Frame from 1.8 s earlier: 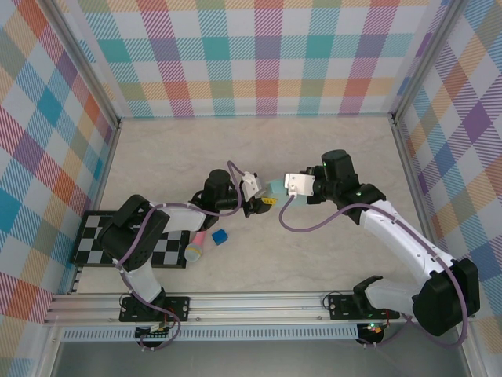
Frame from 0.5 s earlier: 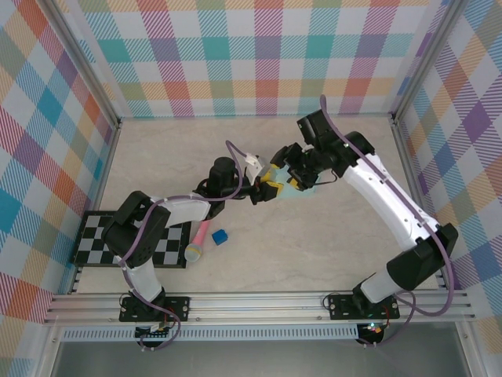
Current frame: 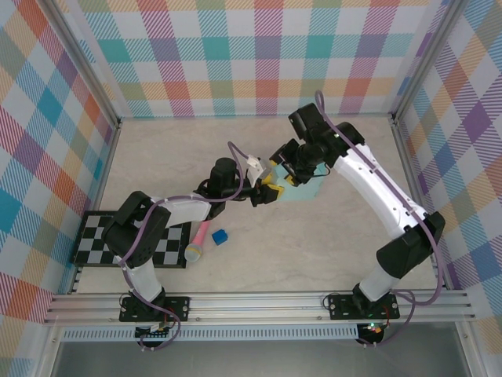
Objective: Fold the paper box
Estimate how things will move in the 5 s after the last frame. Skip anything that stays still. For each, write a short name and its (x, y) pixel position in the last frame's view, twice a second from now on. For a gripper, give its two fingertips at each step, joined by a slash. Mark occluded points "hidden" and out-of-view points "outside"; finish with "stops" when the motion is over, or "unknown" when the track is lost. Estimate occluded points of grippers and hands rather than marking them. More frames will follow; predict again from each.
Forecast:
light teal paper box: (299, 181) (300, 184) (300, 186) (301, 188) (301, 191) stops
robot's right gripper: (274, 165)/(285, 177) (276, 167)/(283, 175) (278, 167)/(287, 176) (271, 166)/(278, 175) (278, 175)/(283, 182) (282, 172)/(284, 174) (281, 171)/(290, 179) (275, 172)/(281, 179) (281, 175)/(281, 175) (283, 175)/(283, 175) (285, 174)/(285, 174)

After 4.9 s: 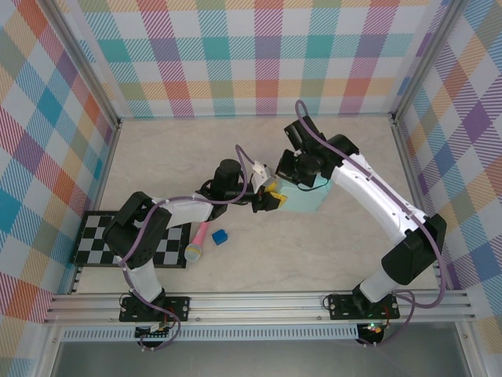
robot's left gripper: (283, 190)/(286, 199) (283, 189)/(286, 198) (284, 190)/(287, 200) (284, 192)/(286, 201) (284, 194)/(286, 204) (284, 196)/(286, 205) (285, 192)/(287, 201) (287, 190)/(290, 198) (290, 188)/(293, 196) (290, 185)/(293, 193) (291, 180)/(295, 188)
robot's right gripper: (285, 175)/(285, 175) (285, 174)/(285, 174) (287, 176)/(287, 176) (287, 177)/(287, 177) (287, 180)/(287, 180) (287, 182)/(287, 182) (287, 179)/(287, 179) (287, 177)/(287, 177) (289, 178)/(300, 179) (329, 162)/(341, 188) (316, 166)/(319, 190)

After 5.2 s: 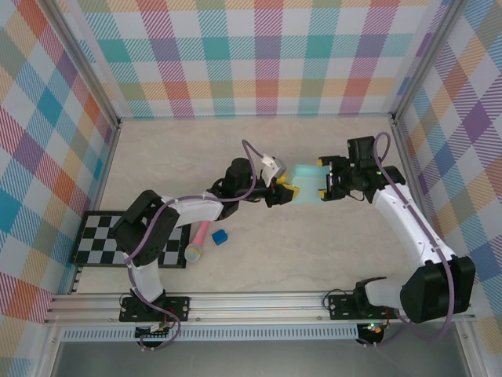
light teal paper box: (309, 184) (313, 182) (317, 181) (320, 185) (321, 182) (322, 177) (323, 174) (323, 172) (323, 178) stops
robot's left gripper: (292, 181)/(297, 188) (295, 182)/(300, 188) (296, 179)/(301, 185) (298, 180)/(303, 187) (299, 181)/(305, 186) (301, 172)/(307, 177) (302, 173)/(308, 177) (303, 170)/(309, 174) (303, 176)/(309, 180) stops
robot's right gripper: (318, 167)/(319, 190) (320, 167)/(321, 186) (340, 162)/(342, 190) (343, 169)/(342, 186) (347, 172)/(344, 183) (349, 176)/(345, 197) (349, 154)/(346, 184) (345, 149)/(345, 179) (343, 163)/(342, 184) (345, 166)/(341, 188) (344, 168)/(341, 178)

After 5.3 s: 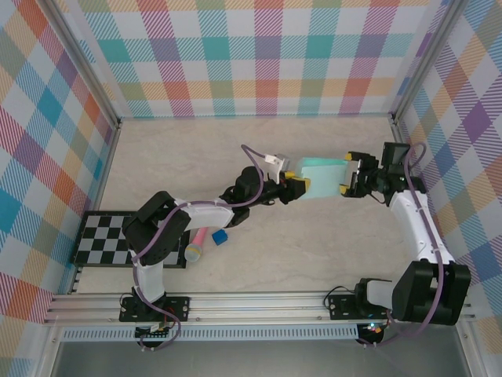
light teal paper box: (322, 177) (324, 175) (320, 188) (320, 196) (322, 204) (325, 208) (324, 210) (323, 212) (323, 211) (320, 211) (315, 212)
robot's left gripper: (301, 176)/(307, 180) (305, 173)/(311, 180) (303, 182)/(309, 191) (301, 191)/(306, 200) (303, 198)/(307, 208) (306, 202)/(309, 213) (305, 206)/(307, 216) (301, 212)/(303, 222) (304, 209)/(305, 219) (296, 212)/(298, 222) (294, 214)/(297, 224)
robot's right gripper: (346, 160)/(342, 184) (322, 146)/(332, 147) (316, 156)/(316, 156) (305, 179)/(305, 179) (309, 185)/(309, 185) (314, 197)/(314, 197) (306, 203)/(306, 203) (305, 207)/(305, 207) (327, 185)/(328, 185) (342, 201)/(342, 202) (340, 201)/(340, 201)

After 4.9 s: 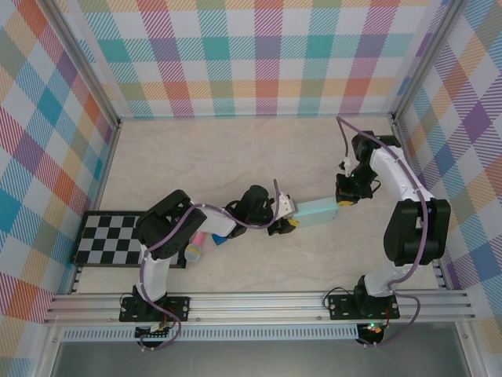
light teal paper box: (315, 212) (315, 212) (315, 211) (316, 211) (316, 211) (317, 211) (318, 211) (318, 211) (318, 210) (318, 202) (304, 195)
robot's left gripper: (294, 214)/(297, 224) (294, 214)/(297, 224) (296, 214)/(299, 224) (295, 213)/(298, 223) (296, 213)/(299, 222) (296, 213)/(299, 223) (298, 212)/(301, 221) (298, 212)/(301, 221) (298, 212)/(301, 221) (296, 212)/(299, 222) (284, 191)/(283, 202)
robot's right gripper: (340, 204)/(340, 204) (338, 202)/(338, 202) (333, 192)/(333, 192) (303, 210)/(303, 210) (301, 208)/(301, 208) (296, 211)/(296, 211) (332, 195)/(332, 195) (338, 198)/(338, 198) (340, 204)/(340, 204) (341, 187)/(350, 191) (350, 165)/(360, 175)

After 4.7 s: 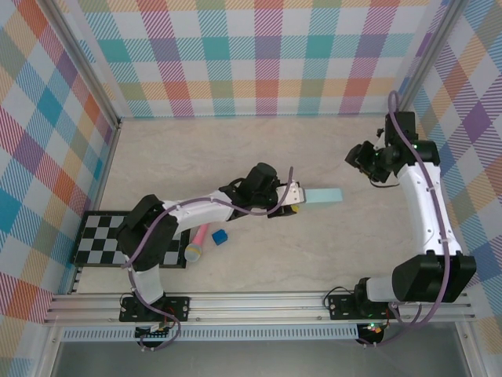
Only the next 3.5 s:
light teal paper box: (318, 198) (291, 193) (280, 192) stops
robot's left gripper: (296, 196)/(297, 208) (277, 181)/(276, 195) (247, 164)/(253, 192) (175, 168)/(202, 177) (161, 189)/(187, 188) stops
robot's right gripper: (350, 161)/(361, 169) (344, 178)/(355, 189) (354, 173)/(379, 187) (339, 187)/(365, 189) (324, 191)/(349, 188) (332, 182)/(358, 183) stops

